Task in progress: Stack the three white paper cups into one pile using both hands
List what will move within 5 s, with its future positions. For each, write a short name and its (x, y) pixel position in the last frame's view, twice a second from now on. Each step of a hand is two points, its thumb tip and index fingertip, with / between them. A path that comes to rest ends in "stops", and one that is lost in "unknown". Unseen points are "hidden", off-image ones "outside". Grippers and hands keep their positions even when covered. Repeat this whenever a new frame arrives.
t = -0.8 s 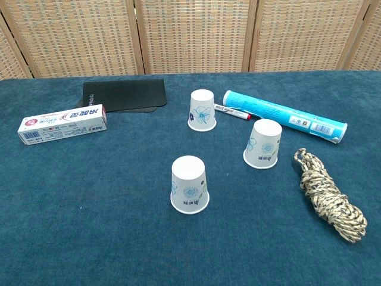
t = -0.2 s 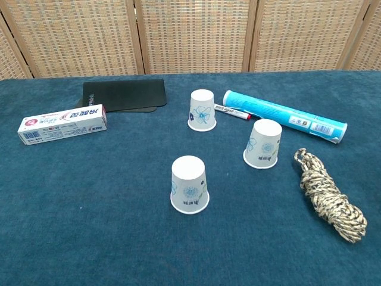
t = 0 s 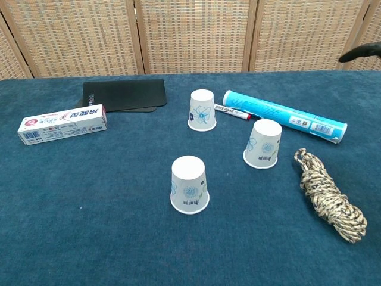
white paper cup: (263, 144) (263, 144) (264, 145) (260, 139) (220, 76) (212, 74) (206, 76) (203, 95) (202, 106) stops
right robot hand: (380, 110)/(340, 60) (281, 136)/(244, 89) (277, 143)/(253, 112) (267, 141)/(254, 118) (227, 75)/(216, 50) (215, 72)/(206, 49) (206, 74)/(198, 53) (219, 67)/(200, 28) (277, 70)/(249, 14) (352, 80)/(319, 16) outside

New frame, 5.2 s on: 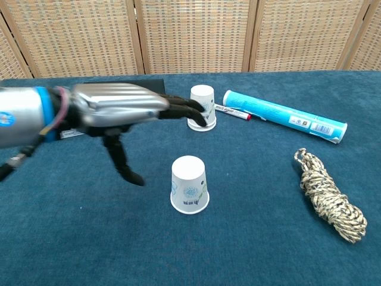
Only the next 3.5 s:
white paper cup: (189, 185) (194, 180) (197, 153) (203, 94) (204, 60) (201, 70) (201, 92) (201, 99)
left robot hand: (143, 184)/(205, 125) (186, 183)/(223, 157) (191, 158)/(215, 139) (200, 99)/(214, 82) (204, 64)/(214, 46) (202, 73)/(210, 55) (199, 80)/(217, 41) (179, 68)/(199, 17)

